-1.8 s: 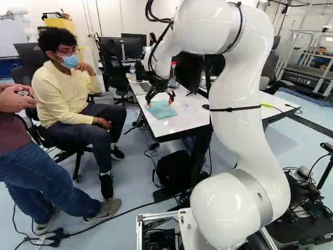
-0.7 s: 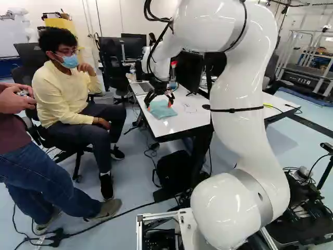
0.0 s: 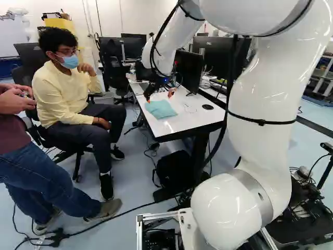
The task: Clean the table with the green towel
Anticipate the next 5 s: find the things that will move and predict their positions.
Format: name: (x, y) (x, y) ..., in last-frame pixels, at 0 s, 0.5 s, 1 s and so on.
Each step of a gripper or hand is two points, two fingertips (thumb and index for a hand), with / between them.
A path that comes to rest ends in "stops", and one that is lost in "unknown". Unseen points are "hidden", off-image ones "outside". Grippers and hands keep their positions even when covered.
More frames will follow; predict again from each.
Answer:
robot's right gripper: (149, 102)/(168, 98) (147, 95)/(166, 91) (147, 99)/(168, 100) (150, 103)/(170, 105) (147, 106)/(167, 108) (147, 106)/(165, 108) (149, 106)/(168, 107) (153, 108)/(171, 106) (154, 114)/(171, 108) (151, 111)/(167, 105) (150, 103)/(166, 98)

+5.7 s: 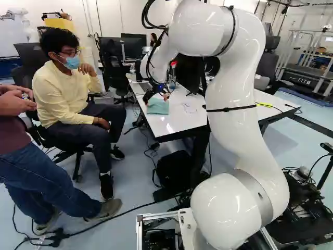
seated person's hand, left in image: (79, 69)/(80, 66) (79, 69)/(80, 66) (79, 69)/(80, 65) (80, 69)/(79, 65) (81, 68)/(79, 64) (81, 68)/(78, 63) (81, 68)/(78, 63) (81, 68)/(79, 63) (81, 68)/(79, 63) (82, 67)/(80, 61) (82, 64)/(81, 54)
robot's right gripper: (147, 106)/(164, 101) (142, 108)/(161, 107) (144, 101)/(163, 102) (145, 97)/(164, 98) (147, 108)/(166, 108) (146, 103)/(164, 104) (146, 103)/(164, 104) (148, 100)/(166, 101) (153, 100)/(171, 101) (153, 100)/(171, 101) (153, 95)/(172, 97)

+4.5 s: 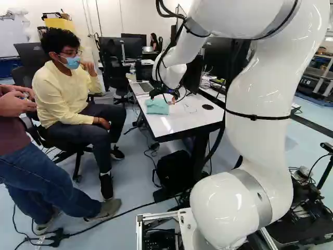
seated person's hand, left in image: (82, 67)/(80, 61) (82, 64)/(81, 54) (82, 64)/(81, 55) stops

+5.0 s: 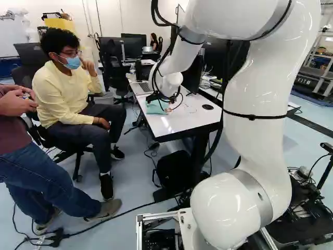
robot's right gripper: (150, 103)/(168, 104) (146, 100)/(164, 100) (146, 105)/(164, 107) (145, 105)/(163, 107) (145, 103)/(163, 105) (145, 93)/(164, 96) (149, 85)/(168, 88) (154, 90)/(173, 92) (151, 106)/(170, 107) (146, 112)/(165, 111) (146, 98)/(164, 98)

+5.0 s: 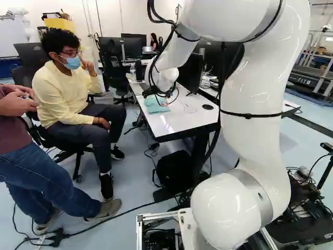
robot's right gripper: (146, 98)/(164, 98) (144, 93)/(163, 93) (144, 94)/(163, 92) (152, 102)/(172, 101) (158, 110)/(178, 110) (153, 110)/(173, 109) (150, 108)/(169, 106) (147, 105)/(164, 101) (144, 101)/(160, 97) (143, 100)/(160, 96) (146, 102)/(163, 100)

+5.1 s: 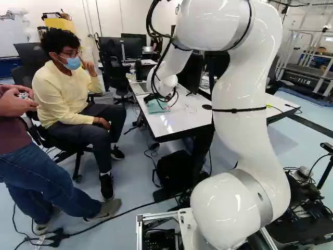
standing operator's hand, left in image: (19, 92)/(38, 104) (19, 92)/(38, 103) (19, 92)/(38, 103) (19, 92)/(38, 103) (19, 91)/(38, 103) (19, 91)/(38, 103) (20, 92)/(38, 104) (23, 93)/(38, 104) stops
robot's right gripper: (147, 103)/(164, 101) (146, 108)/(164, 107) (144, 108)/(162, 104) (149, 106)/(166, 97) (156, 104)/(170, 91) (160, 107)/(170, 91) (159, 116)/(170, 100) (151, 124)/(166, 109) (137, 120)/(156, 110) (135, 108)/(155, 104) (141, 101)/(159, 99)

